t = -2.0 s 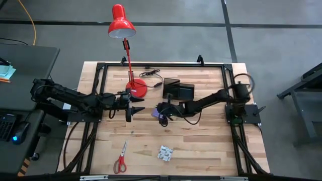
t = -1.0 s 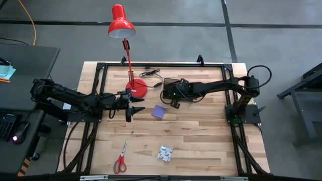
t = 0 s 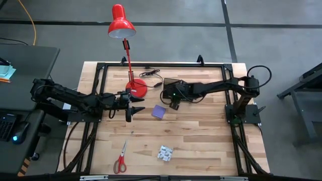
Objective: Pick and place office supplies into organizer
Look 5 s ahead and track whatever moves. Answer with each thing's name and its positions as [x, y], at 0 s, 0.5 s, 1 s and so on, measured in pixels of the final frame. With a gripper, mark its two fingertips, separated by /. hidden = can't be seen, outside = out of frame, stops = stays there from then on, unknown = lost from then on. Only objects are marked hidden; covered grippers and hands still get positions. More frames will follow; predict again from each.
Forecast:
robot's right gripper: [171, 98]/[173, 93] [171, 117]/[172, 113] [159, 140]/[158, 134] [154, 152]/[153, 147] [150, 147]/[150, 140] [150, 145]/[150, 137] [146, 148]/[146, 141] [144, 149]/[144, 142] [144, 146]/[144, 144] [144, 145]/[144, 144] [152, 126]/[152, 126]

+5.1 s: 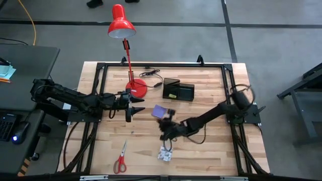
robot's right gripper: [156, 121]/[156, 120] [169, 100]/[169, 100] [170, 92]/[170, 92] [170, 92]/[170, 91] [164, 97]/[166, 93] [153, 122]/[153, 118] [147, 131]/[146, 127] [143, 131]/[142, 126] [143, 131]/[143, 131] [142, 132]/[141, 126] [141, 133]/[140, 124]

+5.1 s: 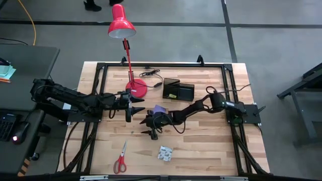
robot's right gripper: [141, 133]/[140, 124] [136, 133]/[136, 125] [135, 135]/[134, 127] [150, 133]/[150, 125] [168, 145]/[168, 136] [171, 141]/[173, 134] [173, 147]/[175, 142] [166, 147]/[167, 142] [167, 156]/[168, 148] [166, 163]/[168, 149] [163, 160]/[166, 146]

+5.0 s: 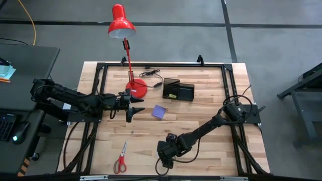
robot's right gripper: [163, 160]/[166, 146] [162, 157]/[166, 144] [162, 157]/[166, 144] [163, 158]/[166, 144] [163, 156]/[166, 142] [162, 160]/[165, 146] [162, 159]/[166, 145] [164, 156]/[168, 142] [165, 153]/[168, 140] stops

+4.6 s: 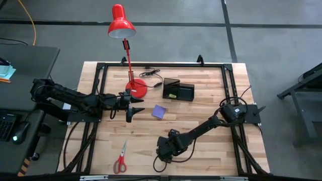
small white patterned box: hidden hidden hidden hidden hidden [165, 147] [165, 147] [170, 145] [175, 133] [179, 122] [176, 123]
robot's right gripper: [165, 152]/[169, 140] [165, 152]/[170, 140] [166, 152]/[171, 140] [165, 152]/[170, 140] [165, 152]/[171, 139] [166, 152]/[171, 140] [166, 152]/[170, 142] [168, 150]/[171, 141] [179, 134]/[182, 125] [179, 125]/[184, 116] [171, 131]/[174, 121]

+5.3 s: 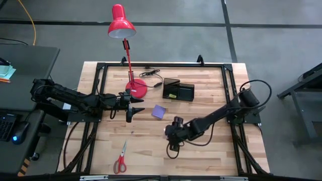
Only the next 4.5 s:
small white patterned box: [171, 131] [179, 112] [186, 94] [187, 89] [187, 92] stops
robot's right gripper: [167, 140]/[168, 130] [176, 126]/[178, 119] [185, 102]/[187, 96] [185, 95]/[187, 89] [185, 97]/[187, 90] [183, 99]/[186, 88] [184, 106]/[187, 95] [173, 118]/[176, 107] [158, 130]/[163, 120] [152, 130]/[155, 118]

